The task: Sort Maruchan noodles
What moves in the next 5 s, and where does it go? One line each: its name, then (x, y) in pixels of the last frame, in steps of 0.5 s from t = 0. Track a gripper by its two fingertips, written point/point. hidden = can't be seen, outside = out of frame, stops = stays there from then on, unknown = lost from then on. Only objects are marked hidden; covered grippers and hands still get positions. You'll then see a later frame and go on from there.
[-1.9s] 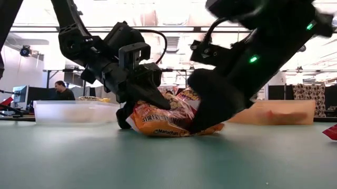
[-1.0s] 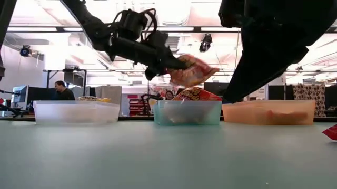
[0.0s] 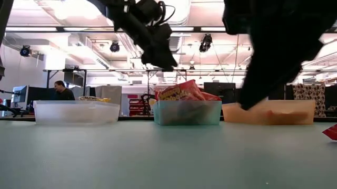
yellow chicken ramen packet: hidden hidden hidden hidden hidden (58, 125) (130, 123) (147, 122) (146, 123) (175, 121) (174, 121)
robot's left gripper: (172, 69)/(176, 65) (113, 65)/(109, 57) outside outside outside (8, 111)/outside (128, 110)/(130, 111) (124, 96)/(124, 96) (125, 96)/(127, 94) (131, 104)/(133, 99) (152, 104)/(156, 103)
robot's right gripper: (240, 103)/(243, 108) outside/(327, 91) (221, 24)/(223, 43) (221, 23)/(223, 43) (219, 23)/(222, 43) (218, 24)/(221, 43) (197, 21)/(206, 34) (166, 69)/(181, 79) (151, 125)/(167, 127) (188, 130)/(198, 125) (188, 110)/(199, 108)

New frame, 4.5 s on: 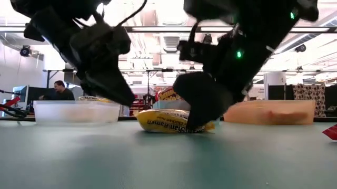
yellow chicken ramen packet: (175, 121) (174, 121) (173, 121) (172, 121) (170, 121) (161, 116) (158, 115) stops
robot's left gripper: (131, 104)/(133, 99) (152, 104)/(156, 103) (148, 120)/(150, 119) (139, 110)/(140, 109) (137, 113)/(138, 112) (125, 133)/(126, 133) (123, 134)/(123, 134) (117, 138)/(118, 138) (117, 138)/(118, 138) (118, 138)/(119, 138) (120, 135)/(122, 135)
robot's right gripper: (188, 130)/(198, 125) (188, 110)/(199, 108) (226, 111)/(238, 109) (254, 109)/(263, 102) (237, 110)/(246, 105) (220, 111)/(225, 108) (192, 92)/(199, 100) (194, 102)/(203, 113) (169, 77)/(184, 93) (149, 90)/(165, 110) (149, 95)/(165, 115)

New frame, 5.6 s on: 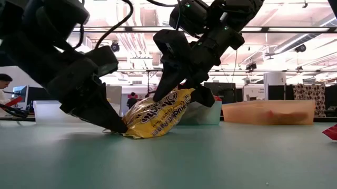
yellow chicken ramen packet: (155, 114) (154, 117) (150, 113) (145, 109) (140, 104) (144, 101) (143, 99) (142, 92) (142, 90) (141, 91) (131, 83)
robot's left gripper: (123, 133)/(124, 133) (126, 93)/(126, 89) (115, 72)/(116, 69) (109, 83)/(108, 77) (110, 94)/(109, 86) (118, 85)/(116, 77) (128, 80)/(126, 71) (130, 80)/(128, 71) (141, 70)/(141, 67) (137, 71)/(137, 71) (130, 67)/(130, 67)
robot's right gripper: (153, 100)/(162, 111) (161, 107)/(164, 110) (162, 106)/(162, 106) (163, 105)/(163, 105) (151, 88)/(151, 88) (154, 79)/(154, 79) (151, 77)/(151, 77) (140, 63)/(140, 63) (138, 58)/(138, 58) (159, 54)/(159, 55) (182, 58)/(181, 59)

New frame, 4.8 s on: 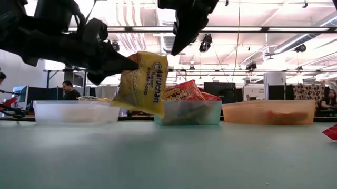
yellow chicken ramen packet: (141, 85) (116, 80) (93, 91) (92, 97) (91, 104) (88, 106) stops
red ramen packet: (334, 132) (334, 132) (334, 132) (334, 132) (334, 132) (334, 132) (334, 132) (328, 125) (311, 122) (310, 125) (314, 127)
robot's left gripper: (138, 67)/(138, 67) (115, 68)/(116, 68) (89, 77)/(89, 77) (78, 91)/(81, 91) (72, 79)/(82, 80) (94, 84)/(101, 81) (118, 59)/(119, 48) (122, 53)/(121, 40) (124, 60)/(123, 46) (127, 59)/(123, 43) (127, 64)/(122, 45)
robot's right gripper: (173, 54)/(173, 55) (184, 60)/(184, 61) (190, 65)/(189, 66) (212, 77)/(212, 78) (268, 73)/(267, 73) (324, 57)/(323, 58) outside outside (271, 87)/(283, 90) (314, 116)/(326, 118) outside

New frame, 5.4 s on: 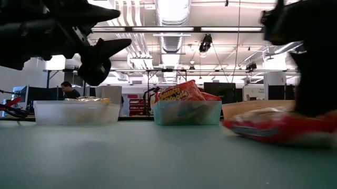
red ramen packet: (285, 127) (271, 124) (262, 123) (259, 121) (249, 115) (235, 107) (232, 105) (232, 106) (233, 106) (235, 103) (237, 79)
robot's left gripper: (129, 41)/(119, 17) (166, 67)/(164, 51) (212, 98)/(222, 94) (213, 123)/(225, 123) (197, 141)/(207, 145) (195, 140)/(205, 143) (195, 139)/(205, 142) (195, 138)/(205, 141) (196, 127)/(207, 128) (169, 90)/(175, 86) (131, 91)/(136, 86)
robot's right gripper: (308, 135)/(319, 133) (204, 109)/(216, 109) (291, 108)/(301, 106) (305, 109)/(311, 105) (311, 79)/(319, 76) (241, 44)/(262, 63) (211, 63)/(233, 87) (207, 99)/(229, 116) (208, 104)/(224, 114) (214, 106)/(222, 111) (220, 78)/(225, 82)

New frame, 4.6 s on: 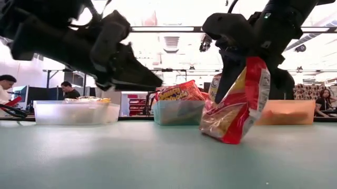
red ramen packet: (235, 102) (237, 74) (250, 59) (265, 79) (271, 90) (284, 100) (287, 102) stops
yellow chicken ramen packet: hidden hidden hidden hidden hidden hidden hidden hidden hidden (254, 120) (237, 119)
robot's left gripper: (157, 88)/(162, 83) (131, 91)/(136, 86) (136, 85)/(141, 81) (140, 83)/(146, 80) stops
robot's right gripper: (217, 104)/(224, 108) (223, 72)/(228, 75) (242, 54)/(246, 55) (264, 77)/(268, 76) (261, 79)/(270, 77) (253, 67)/(263, 69) outside outside outside (259, 110)/(268, 110) (211, 94)/(220, 95)

